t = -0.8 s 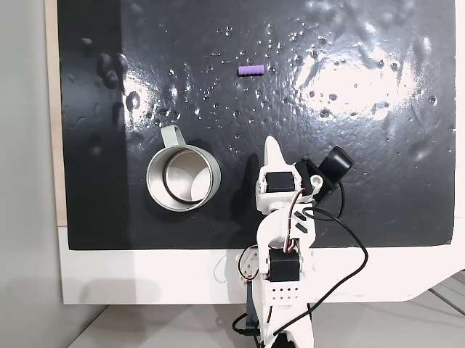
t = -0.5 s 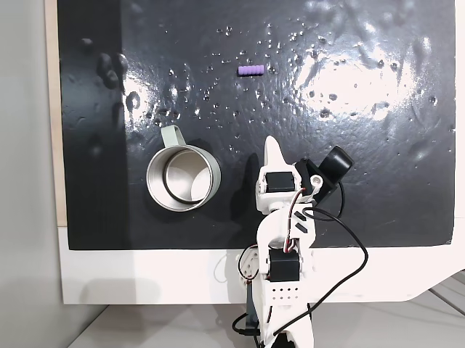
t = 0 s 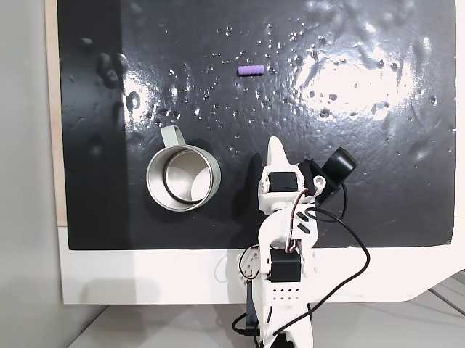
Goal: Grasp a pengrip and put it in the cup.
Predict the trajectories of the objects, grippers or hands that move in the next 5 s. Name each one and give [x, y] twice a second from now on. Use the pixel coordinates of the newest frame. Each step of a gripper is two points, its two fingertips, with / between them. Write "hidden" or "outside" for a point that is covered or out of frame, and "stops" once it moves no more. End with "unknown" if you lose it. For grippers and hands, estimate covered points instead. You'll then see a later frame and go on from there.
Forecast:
purple pen grip: [251, 70] [251, 70] hidden hidden hidden hidden hidden [231, 65] hidden hidden hidden
gripper: [279, 140]/[279, 140] [278, 107]/[278, 107] [277, 82]/[288, 57] [264, 73]/[271, 45] [256, 82]/[260, 56] [255, 87]/[258, 64] [255, 86]/[255, 85] [236, 69]/[236, 68] [230, 106]/[230, 105] [200, 165]/[199, 164] [188, 181]/[183, 175]

